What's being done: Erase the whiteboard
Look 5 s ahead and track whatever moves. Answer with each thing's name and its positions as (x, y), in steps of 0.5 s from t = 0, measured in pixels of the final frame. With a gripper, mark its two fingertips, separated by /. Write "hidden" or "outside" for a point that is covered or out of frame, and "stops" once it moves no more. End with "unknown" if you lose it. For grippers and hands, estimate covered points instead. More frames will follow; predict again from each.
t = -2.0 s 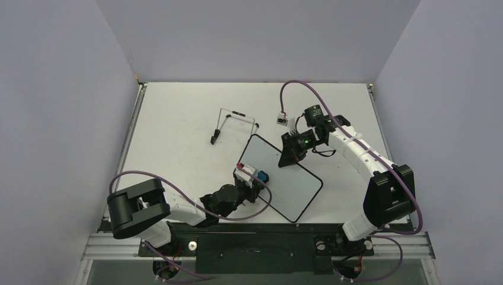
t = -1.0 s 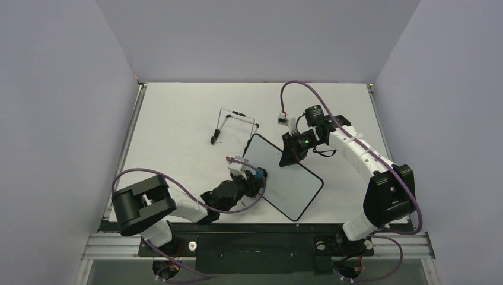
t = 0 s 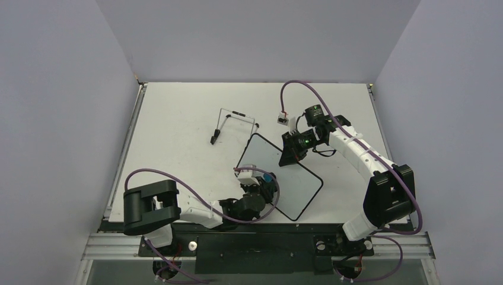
robot's left gripper: (269, 181)/(273, 181) (262, 180)/(265, 180) (275, 188)/(278, 190) (263, 181)/(267, 183) (264, 186)/(267, 188) (271, 187)/(274, 190) (261, 185)/(265, 187) (254, 177)/(257, 179) (280, 187)/(283, 190) (262, 174)/(266, 176) (266, 179)/(269, 180)

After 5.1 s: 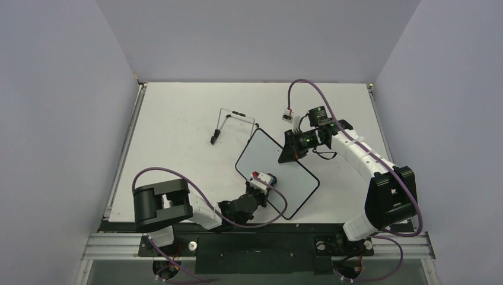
blue eraser: (270, 179) (261, 177) (262, 182) (262, 182) (261, 181) (258, 178) (255, 178) (251, 179) (254, 182) (278, 190) (297, 181)
robot's left gripper: (268, 181)/(271, 183) (253, 175)/(256, 176) (262, 183)/(265, 185) (263, 183)/(266, 186) (274, 190)/(277, 193) (257, 178)/(261, 180) (274, 196)/(278, 198) (266, 180)/(270, 182) (248, 181)/(252, 183) (280, 190)/(283, 193) (302, 179)/(306, 182)

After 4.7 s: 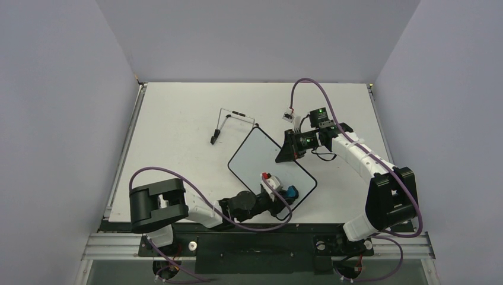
black-framed whiteboard: (271, 172) (271, 169) (276, 169) (276, 171) (276, 171) (274, 166) (273, 157) (275, 162) (274, 158) stops
blue eraser: (291, 194) (302, 173) (255, 158) (252, 166) (274, 185) (283, 192) (249, 167) (269, 180) (275, 187) (281, 193) (269, 188)
robot's left gripper: (291, 193)/(293, 196) (300, 174)/(303, 177) (254, 160)/(257, 161) (243, 165)/(246, 166) (275, 187)/(278, 189) (281, 196)/(284, 198) (249, 170)/(252, 170) (267, 181)/(271, 183) (288, 191)/(292, 194) (284, 189)/(288, 192) (271, 194)/(274, 197)
robot's right gripper: (276, 161)/(276, 160) (276, 157)/(276, 157) (280, 155)/(280, 155) (279, 160)/(280, 160) (278, 160)/(279, 160) (278, 155)/(279, 155) (279, 148)/(280, 148) (281, 150)/(281, 150) (280, 148)/(281, 148) stops

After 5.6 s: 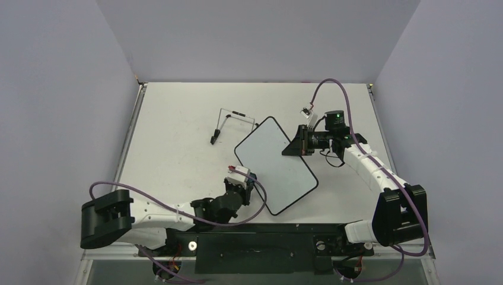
black-framed whiteboard: (275, 165) (286, 170) (291, 162) (287, 147) (280, 138) (268, 131) (256, 125) (246, 121) stops
blue eraser: (249, 178) (221, 163) (208, 172) (205, 179) (205, 183) (209, 185) (213, 187) stops
robot's left gripper: (248, 180)/(252, 182) (222, 165)/(226, 166) (206, 174)/(210, 174) (203, 181)/(207, 181) (203, 185)/(206, 184) (202, 189)/(208, 188) (200, 185)/(210, 183) (199, 185)/(211, 183) stops
robot's right gripper: (282, 153)/(283, 153) (288, 158)/(289, 157) (289, 152)/(290, 151) (285, 137)/(286, 136) (278, 128)/(279, 127) (270, 121)/(270, 120) (254, 114)/(254, 114) (245, 111)/(245, 110) (243, 114)/(244, 113) (240, 114)/(241, 112) (236, 113)/(239, 109)

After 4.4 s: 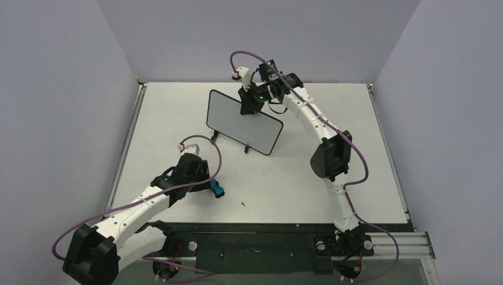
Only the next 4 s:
robot's left gripper: (197, 184)/(209, 182) (196, 183)/(209, 182) (196, 183)/(209, 181) (196, 182)/(209, 180) (197, 181)/(209, 179) (197, 178)/(210, 176) (184, 152)/(203, 149) (171, 150)/(196, 150) (168, 154)/(194, 156)
robot's right gripper: (240, 114)/(241, 113) (236, 113)/(238, 110) (235, 111)/(243, 101) (237, 106)/(246, 95) (237, 106)/(248, 94) (240, 103)/(251, 91) (281, 113)/(297, 97) (333, 146)/(360, 137) (341, 147)/(368, 145)

